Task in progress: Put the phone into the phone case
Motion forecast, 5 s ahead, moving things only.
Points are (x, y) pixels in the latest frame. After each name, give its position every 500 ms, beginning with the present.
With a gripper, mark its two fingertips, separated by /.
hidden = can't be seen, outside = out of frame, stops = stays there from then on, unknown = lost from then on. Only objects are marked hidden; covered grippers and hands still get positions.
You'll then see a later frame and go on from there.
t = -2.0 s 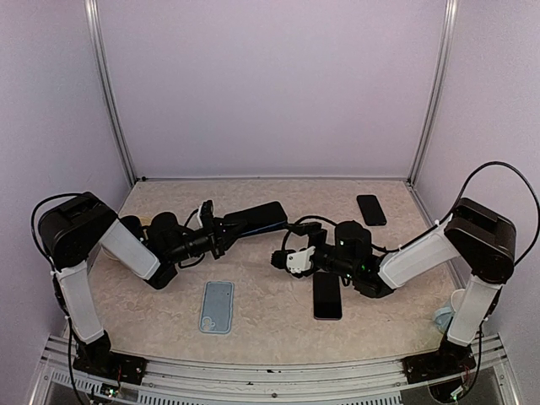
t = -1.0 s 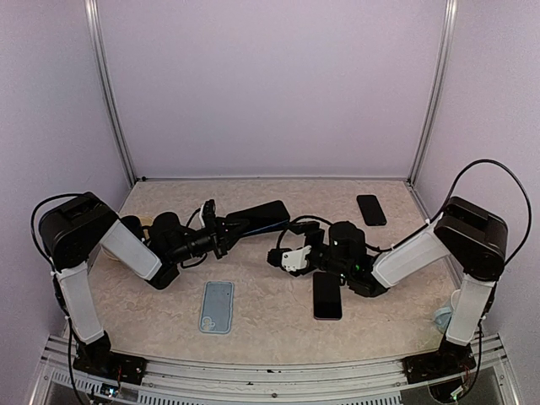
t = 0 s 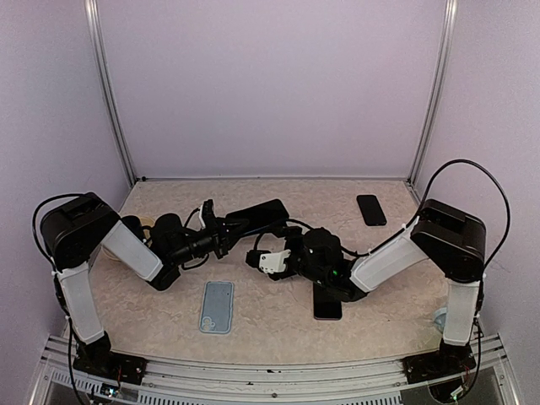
phone in black case: (257, 218) (258, 219) (261, 222) (263, 226) (266, 231) (271, 234) (269, 232) (268, 228) (268, 230) stops
robot's left gripper: (249, 225)/(249, 223) (250, 227)/(250, 225) (251, 229)/(251, 227) (253, 232)/(253, 230) (255, 236)/(255, 235) (260, 238)/(260, 237) (258, 236)/(258, 235) (257, 230)/(257, 229) (256, 233)/(256, 233) stops
robot's right gripper: (262, 258)/(267, 228) (260, 261)/(266, 232) (259, 268)/(264, 237) (259, 276)/(262, 243) (263, 283)/(262, 249) (251, 289)/(246, 249) (268, 248)/(273, 207) (293, 215)/(307, 186) (305, 211)/(311, 200) (302, 223)/(300, 221) (302, 221)/(299, 222)

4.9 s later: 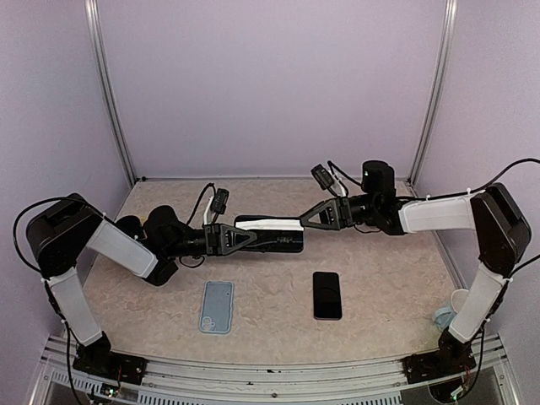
phone in black case: (269, 234) (269, 234) (268, 234) (266, 233) (263, 233) (262, 233) (261, 232) (261, 233) (258, 228) (256, 223) (254, 223)
robot's left gripper: (256, 236)/(256, 236) (256, 236)/(256, 236) (256, 236)/(256, 236) (255, 236)/(255, 236) (252, 236)/(252, 236) (251, 236)/(250, 235) (251, 237)/(250, 237) (251, 237)/(251, 236) (248, 232)/(248, 231) (247, 228)/(247, 228) (245, 227)/(245, 227)
robot's right gripper: (303, 221)/(299, 221) (301, 220)/(300, 221) (299, 220)/(298, 221) (295, 219)/(294, 220) (295, 219)/(293, 221) (292, 219)/(289, 221) (286, 222)/(286, 223) (284, 221)/(285, 222) (287, 226)/(289, 227) (283, 229)/(283, 229) (281, 229)/(281, 229)

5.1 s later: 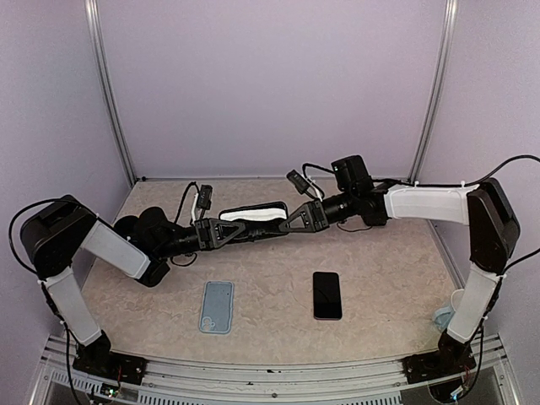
phone in black case: (254, 223) (255, 229) (262, 235) (266, 236) (267, 235) (267, 235) (267, 235) (267, 235) (268, 235) (271, 235) (285, 227)
robot's left gripper: (245, 227)/(245, 227) (246, 233)/(246, 232) (253, 238)/(254, 237) (257, 238)/(258, 238) (257, 236)/(258, 236) (257, 237)/(258, 236) (257, 237)/(258, 237) (258, 238)/(259, 237) (258, 237)/(259, 237) (256, 234)/(260, 231) (235, 222)/(246, 215)
robot's right gripper: (281, 229)/(281, 229) (290, 232)/(302, 212) (277, 243)/(284, 204) (259, 256)/(261, 216) (261, 256)/(264, 217) (262, 254)/(266, 215) (261, 252)/(262, 222) (262, 254)/(263, 220) (265, 251)/(266, 221) (268, 254)/(270, 224) (281, 239)/(288, 213)

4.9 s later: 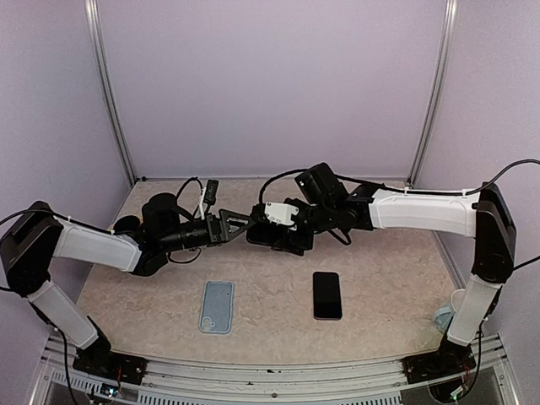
phone in black case: (278, 234) (303, 210) (328, 201) (332, 201) (333, 204) (333, 205) stops
robot's left gripper: (245, 226)/(254, 221) (224, 219)/(236, 210) (223, 221)/(235, 210) (222, 225)/(234, 214) (221, 227)/(233, 216) (222, 228)/(233, 217) (223, 231)/(235, 220) (223, 231)/(234, 220) (222, 228)/(234, 216) stops
robot's right gripper: (275, 246)/(279, 218) (296, 220)/(310, 199) (316, 205)/(337, 196) (320, 200)/(342, 199) (321, 200)/(342, 202) (324, 203)/(345, 206) (321, 203)/(344, 206) (322, 199)/(347, 204) (340, 204)/(357, 202) (343, 209)/(349, 208) (342, 216)/(342, 216)

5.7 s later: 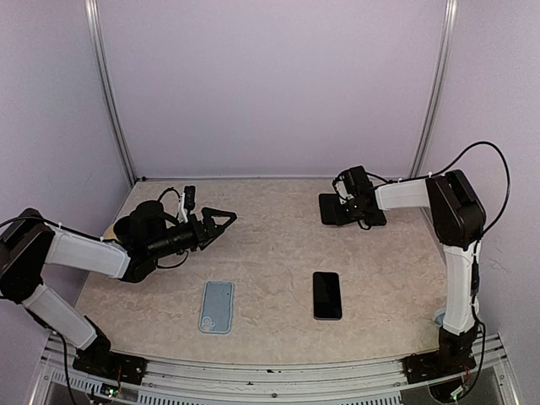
light blue phone case: (217, 307) (217, 307) (217, 307) (217, 307) (217, 307) (217, 307) (217, 307) (217, 307) (219, 308) (236, 289) (258, 252)
robot's left gripper: (223, 228)/(234, 216) (222, 229)/(234, 218) (222, 229)/(234, 217) (221, 229)/(233, 217) (213, 240)/(229, 229) (204, 261)/(225, 253) (199, 281)/(219, 277) (199, 291)/(215, 289) (209, 289)/(214, 289) (228, 271)/(228, 271) (259, 229)/(260, 229)
robot's right gripper: (342, 216)/(342, 216) (343, 217)/(343, 217) (342, 215)/(342, 215) (335, 193)/(346, 190) (312, 229)/(331, 215) (309, 252)/(332, 234) (315, 244)/(341, 228) (318, 267)/(347, 254) (315, 257)/(344, 243) (315, 255)/(343, 239) (321, 253)/(349, 237)

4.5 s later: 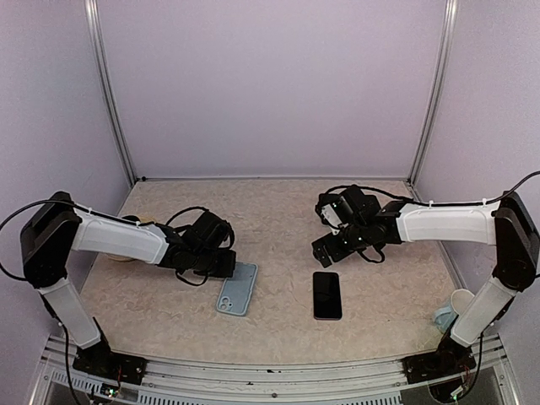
light blue phone case: (237, 289) (259, 250) (249, 256) (244, 260) stops
bare black phone: (327, 295) (327, 295) (327, 295) (327, 295) (326, 295) (324, 294) (321, 294) (310, 286) (309, 274) (313, 264) (316, 260)
robot's left gripper: (230, 268)/(231, 268) (261, 228)/(261, 228) (255, 237)/(256, 238) (256, 243)/(257, 245) (250, 230)/(262, 248) (263, 218)/(289, 237) (248, 218)/(280, 229) (237, 223)/(270, 232) (235, 223)/(269, 230) (234, 221)/(267, 229) (231, 225)/(265, 232)
robot's right gripper: (315, 255)/(343, 239) (322, 253)/(350, 236) (329, 253)/(358, 237) (332, 257)/(360, 240) (341, 272)/(369, 256) (347, 289)/(378, 275) (341, 311)/(370, 293) (315, 303)/(343, 282) (300, 291)/(323, 265) (302, 274)/(321, 251) (303, 267)/(320, 247)

